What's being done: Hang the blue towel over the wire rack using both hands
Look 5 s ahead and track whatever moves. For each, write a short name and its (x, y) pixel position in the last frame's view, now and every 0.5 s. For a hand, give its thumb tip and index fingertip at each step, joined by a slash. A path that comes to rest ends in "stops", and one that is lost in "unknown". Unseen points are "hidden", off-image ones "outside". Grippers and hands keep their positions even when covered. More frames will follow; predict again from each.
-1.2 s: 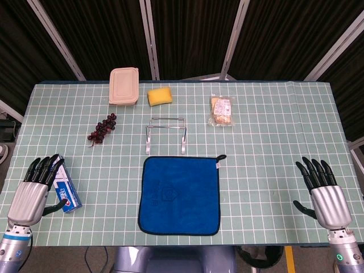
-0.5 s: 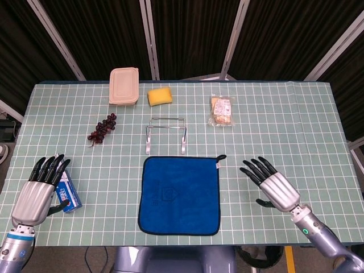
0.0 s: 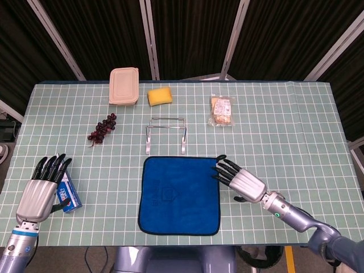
left robot hand: (71, 199)/(72, 159) (71, 198)/(73, 159) (71, 198)/(73, 159) (71, 198)/(74, 159) (72, 198)/(75, 159) (78, 198)/(84, 161) (111, 195)/(127, 174) (140, 192)/(156, 183) (145, 192)/(159, 184) (149, 192)/(162, 186) (155, 192)/(166, 188)
right robot hand: (234, 198)/(212, 176) (225, 199)/(201, 179) (220, 198)/(196, 181) (212, 196)/(192, 181) (207, 195)/(195, 185) (205, 192)/(199, 187) stops

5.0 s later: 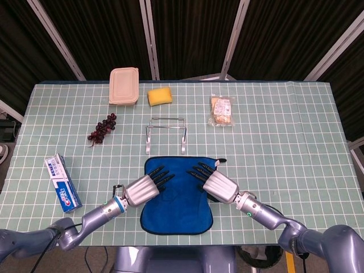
blue towel: (178, 195) (179, 195) (175, 186) (171, 167) (167, 145) (168, 127) (167, 129) (164, 134) (163, 137) stops
left robot hand: (155, 192)/(166, 188) (158, 191)/(164, 189) (153, 176)/(158, 172) (148, 153)/(153, 149) (143, 129)/(148, 124) (142, 110)/(147, 105) (141, 110)/(146, 106) (135, 118)/(140, 113) (131, 129)/(140, 109) (127, 138)/(138, 104) (111, 141)/(118, 105)
right robot hand: (204, 191)/(198, 187) (204, 191)/(198, 187) (204, 186)/(198, 181) (199, 162)/(192, 154) (193, 134)/(185, 124) (195, 115)/(189, 103) (198, 116)/(192, 106) (196, 124)/(191, 113) (197, 131)/(187, 112) (199, 138)/(186, 110) (209, 145)/(197, 116)

